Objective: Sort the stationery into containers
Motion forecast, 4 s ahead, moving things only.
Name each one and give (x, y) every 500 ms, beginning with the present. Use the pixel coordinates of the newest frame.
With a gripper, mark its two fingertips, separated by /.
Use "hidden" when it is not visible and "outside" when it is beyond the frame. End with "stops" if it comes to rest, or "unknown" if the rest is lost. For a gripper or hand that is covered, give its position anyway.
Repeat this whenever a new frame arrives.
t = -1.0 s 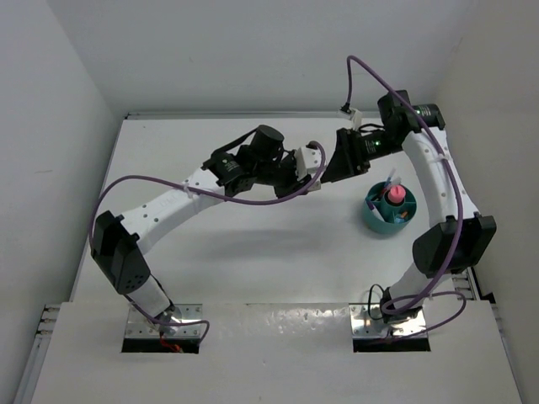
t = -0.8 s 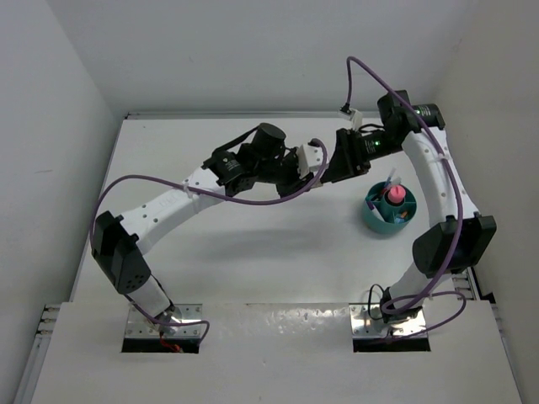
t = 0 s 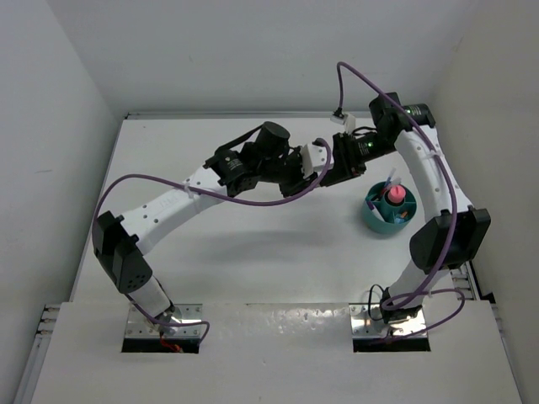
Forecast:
small white eraser: hidden hidden (409, 167) (429, 175) (419, 183) hidden hidden hidden hidden
blue pen with clear cap: (387, 183) (387, 183) (387, 183) (387, 183) (387, 183) (390, 183) (396, 183) (402, 184) (403, 184)
robot's left gripper: (312, 181)/(314, 188) (316, 177)/(318, 188) (298, 164)/(307, 189) (295, 175)/(301, 196) (293, 180)/(300, 198) (288, 181)/(295, 199) (284, 176)/(294, 197) (267, 161)/(282, 179) (219, 155)/(240, 162)
robot's right gripper: (321, 184)/(324, 184) (321, 184)/(322, 185) (379, 164)/(381, 164) (436, 177)/(438, 177) (421, 186)/(423, 185) (410, 193)/(412, 192) (409, 202)/(415, 200) (401, 169)/(418, 162) (365, 156)/(388, 150)

